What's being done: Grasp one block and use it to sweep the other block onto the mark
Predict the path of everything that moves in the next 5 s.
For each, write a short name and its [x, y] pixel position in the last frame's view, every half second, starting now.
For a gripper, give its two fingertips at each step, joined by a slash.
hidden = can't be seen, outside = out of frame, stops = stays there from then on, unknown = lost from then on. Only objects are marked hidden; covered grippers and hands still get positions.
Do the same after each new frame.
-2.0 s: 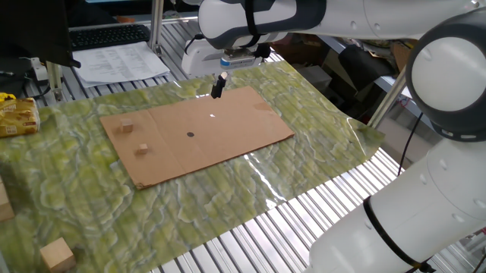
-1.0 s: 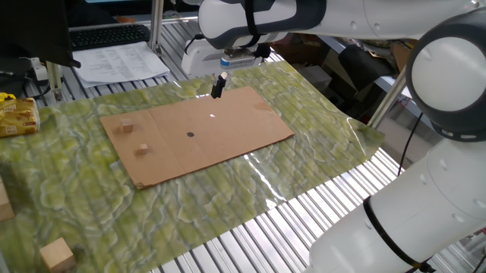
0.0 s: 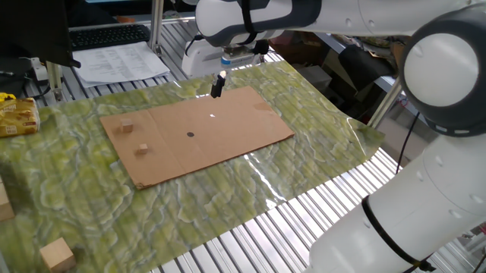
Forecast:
gripper: [216, 96]/[216, 96] [212, 103]/[212, 103] [210, 106]/[210, 106] [210, 103]/[210, 103] [210, 103]/[210, 103] [207, 104]/[207, 104] [192, 102]/[192, 102] [186, 101]/[186, 101] [187, 101]/[187, 101] [177, 107]/[177, 107] [165, 110]/[165, 110]

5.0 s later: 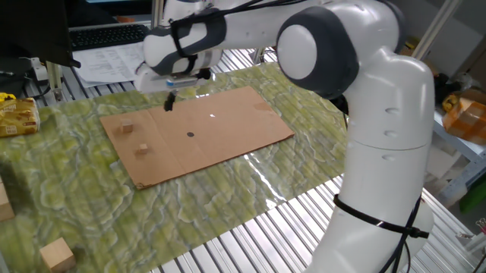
gripper: [169, 110]/[169, 110] [156, 113]/[156, 113] [156, 113]/[156, 113] [153, 113]/[153, 113] [145, 113]/[145, 113] [141, 115]/[141, 115] [139, 116]/[139, 116] [139, 116]/[139, 116] [139, 116]/[139, 116] [150, 115]/[122, 120] [143, 118]/[115, 123]

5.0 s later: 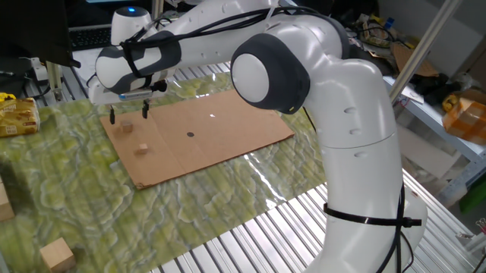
gripper: [143, 118]/[115, 123] [142, 120]/[114, 125] [142, 121]/[114, 127] [141, 121]/[114, 127] [141, 121]/[114, 126] [140, 121]/[113, 126] [140, 121]/[113, 127] [140, 121]/[113, 127] [140, 121]/[113, 127] [140, 121]/[113, 127] [130, 123]/[122, 124]

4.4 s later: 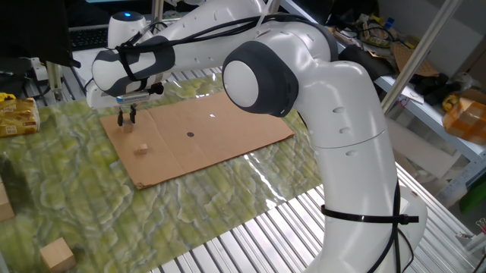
larger wooden block: [128, 126] [128, 129] [128, 131] [128, 133] [134, 145] [136, 148] [136, 148] [136, 147] [145, 142] [153, 140] [162, 137]
smaller wooden block: [143, 149] [143, 149] [143, 149] [143, 149] [143, 149] [143, 149] [143, 149] [144, 148] [152, 146] [159, 144] [169, 141]
gripper: [140, 121]/[113, 127] [130, 123]/[123, 124] [127, 123]/[119, 125] [132, 132]/[124, 133] [137, 141]/[129, 142] [138, 145]/[130, 146] [137, 145]/[130, 146] [139, 143]/[131, 145] [145, 139]/[137, 141] [156, 136]/[149, 138] [162, 133]/[155, 135]

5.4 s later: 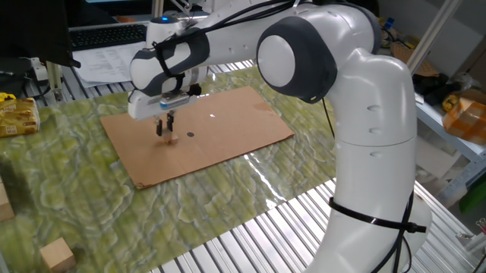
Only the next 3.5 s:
larger wooden block: [167, 136] [172, 133] [173, 134] [173, 134] [174, 134] [175, 133] stops
smaller wooden block: [174, 140] [179, 137] [180, 137] stops
gripper: [169, 131]/[162, 134] [173, 129]/[167, 132] [164, 134]/[157, 136] [167, 134]/[161, 136] [174, 131]/[168, 134] [177, 129]/[172, 132] stops

